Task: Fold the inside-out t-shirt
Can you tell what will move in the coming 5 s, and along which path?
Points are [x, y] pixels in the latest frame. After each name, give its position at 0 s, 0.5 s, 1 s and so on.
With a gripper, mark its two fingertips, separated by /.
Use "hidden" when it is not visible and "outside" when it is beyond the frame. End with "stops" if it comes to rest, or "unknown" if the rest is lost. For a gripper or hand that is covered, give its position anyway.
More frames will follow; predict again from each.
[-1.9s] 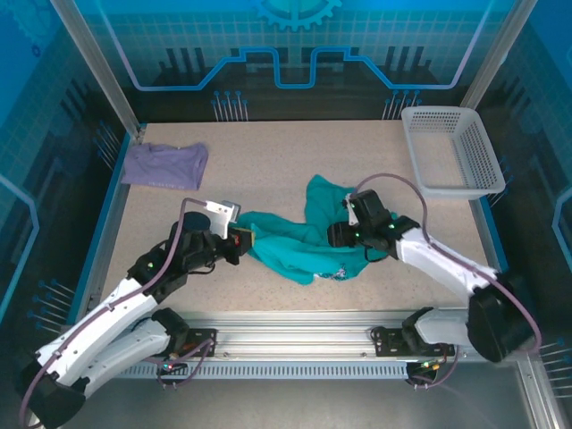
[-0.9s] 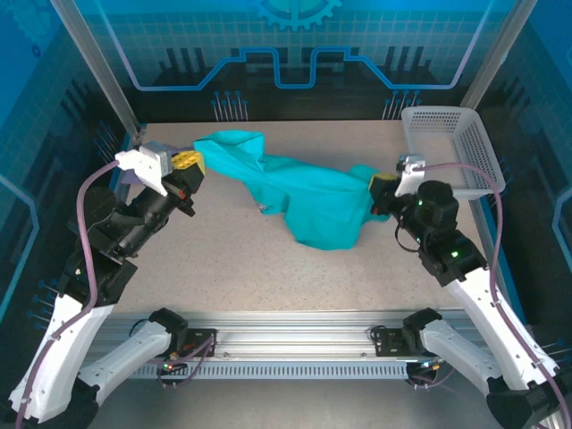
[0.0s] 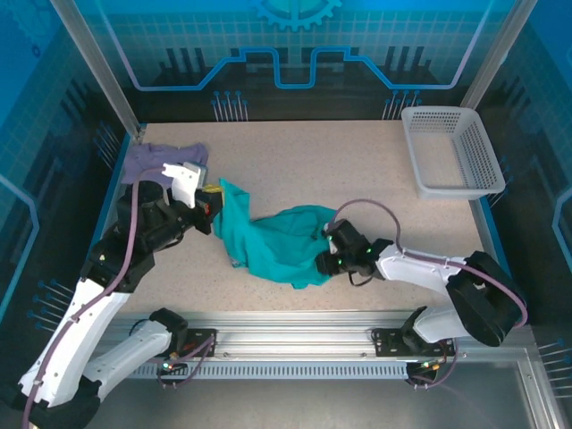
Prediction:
teal t-shirt: [281, 243] [301, 230] [300, 232] [290, 240] [290, 240] [289, 230] [281, 209] [273, 200] [284, 152] [264, 154] [283, 210]
robot's left gripper: [223, 189]/[223, 189] [230, 186]/[230, 186] [235, 194]/[235, 194] [235, 197]/[235, 197] [235, 198]/[235, 198] [229, 195]/[229, 195] [177, 139]/[178, 139] [165, 106]/[166, 106] [157, 58]/[158, 58] [76, 87]/[76, 87] [163, 63]/[163, 63]
robot's right gripper: [320, 263]/[328, 261] [330, 152]/[341, 149] [333, 221]/[348, 217] [342, 251]/[353, 249] [340, 247]/[349, 246] [346, 233]/[346, 233] [418, 141]/[418, 141] [424, 136]/[424, 136] [427, 90]/[427, 90] [478, 123]/[478, 123] [447, 115]/[447, 115]

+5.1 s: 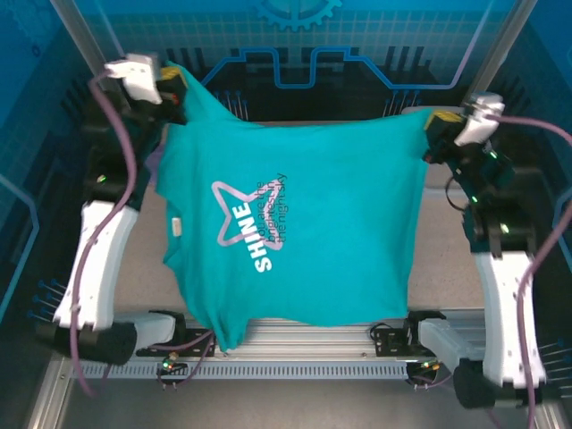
teal t-shirt: [286, 218] [282, 222] [282, 222] [282, 222] [284, 220] [286, 219] [288, 218] [290, 217] [290, 214] [291, 206] [291, 206]
robot's left gripper: [176, 69]/[177, 69] [224, 109]/[240, 108] [216, 176]/[231, 168] [221, 232]/[237, 223] [219, 244]/[236, 235] [247, 239]/[265, 233] [265, 223]/[283, 217] [258, 198]/[275, 191] [265, 187]/[281, 179] [266, 181]/[282, 174] [219, 244]/[238, 236]
robot's right gripper: [435, 113]/[435, 113] [361, 130]/[370, 130] [368, 214]/[382, 215] [380, 268]/[394, 273] [385, 267]/[385, 267] [398, 247]/[398, 247] [397, 244]/[397, 244] [396, 242]/[396, 242] [396, 234]/[396, 234] [395, 227]/[395, 227] [395, 227]/[395, 227]

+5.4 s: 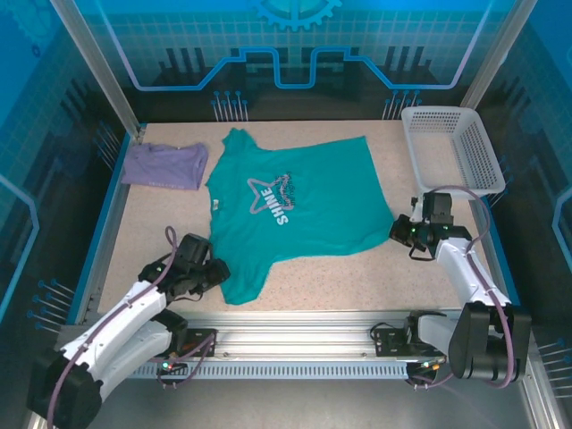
teal t-shirt: [290, 206] [290, 206] [290, 206] [289, 202] [288, 198] [278, 182] [260, 158] [261, 178] [283, 217] [294, 219] [295, 214]
robot's left gripper: [213, 280]/[225, 273] [218, 295]/[226, 291] [226, 301]/[233, 297] [224, 290]/[225, 290] [146, 157]/[146, 157] [159, 103]/[160, 103] [159, 92]/[159, 92] [56, 127]/[57, 127] [171, 101]/[171, 100] [217, 137]/[228, 130] [218, 183]/[231, 173]
robot's right gripper: [393, 230]/[393, 230] [392, 233]/[392, 233] [392, 234]/[392, 235] [394, 233]/[394, 233] [453, 155]/[453, 155] [445, 128]/[445, 128] [439, 119]/[439, 119] [498, 145]/[498, 145] [442, 133]/[442, 133] [374, 141]/[382, 144] [363, 188]/[374, 190]

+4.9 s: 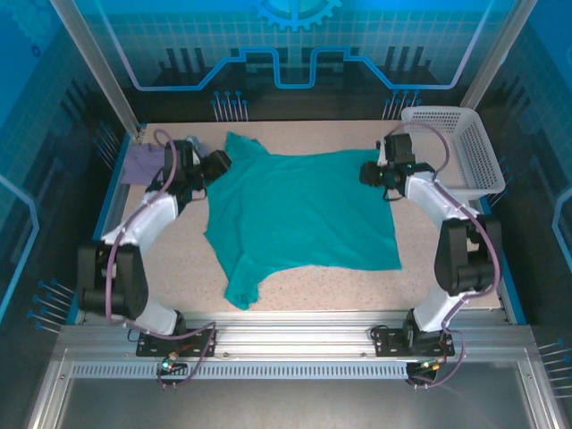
robot's left gripper: [214, 170]/[227, 160] [210, 240]/[224, 231] [214, 249]/[225, 242] [214, 246]/[225, 240] [227, 258]/[237, 253] [228, 262]/[239, 257] [219, 264]/[231, 259] [218, 256]/[231, 250] [224, 299]/[237, 294] [238, 304]/[240, 303] [229, 296]/[229, 296]
robot's right gripper: [364, 174]/[376, 176] [303, 246]/[314, 243] [254, 291]/[264, 285] [252, 286]/[256, 285] [260, 280]/[261, 279] [275, 279]/[275, 279] [283, 285]/[284, 285] [275, 293]/[283, 289] [312, 252]/[325, 250] [325, 253]/[338, 251] [372, 257]/[390, 262]

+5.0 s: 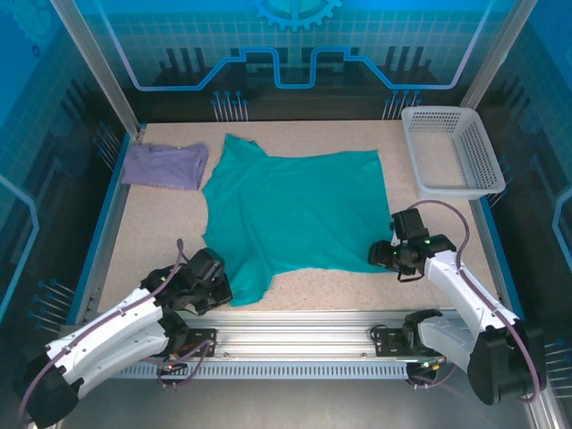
teal t-shirt: [293, 216] [293, 216] [293, 216] [293, 214] [295, 207] [294, 200] [295, 195] [296, 192] [296, 192] [300, 209] [298, 218]
robot's left gripper: [228, 296]/[228, 296] [227, 298]/[227, 298] [229, 297]/[229, 297] [229, 288]/[230, 287] [221, 247]/[221, 247] [216, 216]/[216, 216] [217, 196]/[218, 196] [220, 186]/[229, 178] [231, 215]/[242, 206] [231, 245]/[242, 237] [224, 252]/[233, 245]
robot's right gripper: [373, 258]/[391, 263] [389, 262]/[404, 269] [392, 268]/[399, 271] [396, 267]/[396, 267] [399, 242]/[399, 242] [391, 213]/[391, 213] [385, 203]/[385, 203] [380, 191]/[388, 193] [366, 215]/[376, 216] [377, 234]/[387, 234] [319, 230]/[335, 223]

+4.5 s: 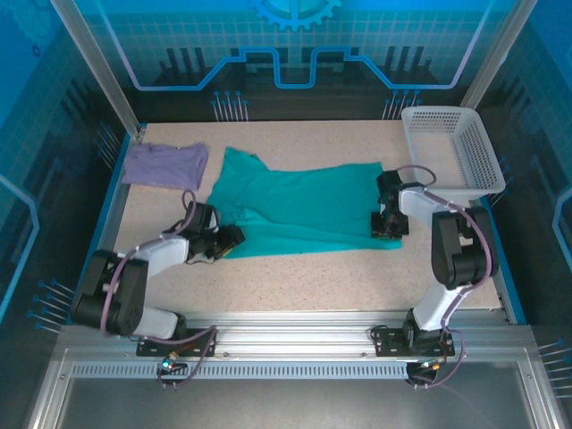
robot's left gripper: [231, 247]/[242, 240] [223, 252]/[232, 245] [224, 264]/[230, 259] [224, 265]/[230, 260] [224, 265]/[230, 260] [224, 265]/[230, 259] [224, 265]/[230, 259] [223, 265]/[230, 259] [219, 256]/[232, 246] [226, 239]/[242, 226] [235, 247]/[251, 234]
robot's right gripper: [378, 236]/[388, 236] [313, 230]/[329, 222] [245, 233]/[258, 221] [262, 218]/[266, 216] [268, 213]/[274, 211] [241, 230]/[248, 224] [242, 224]/[247, 222] [253, 209]/[260, 208] [310, 211]/[336, 204] [366, 228]/[396, 235] [360, 232]/[383, 242]

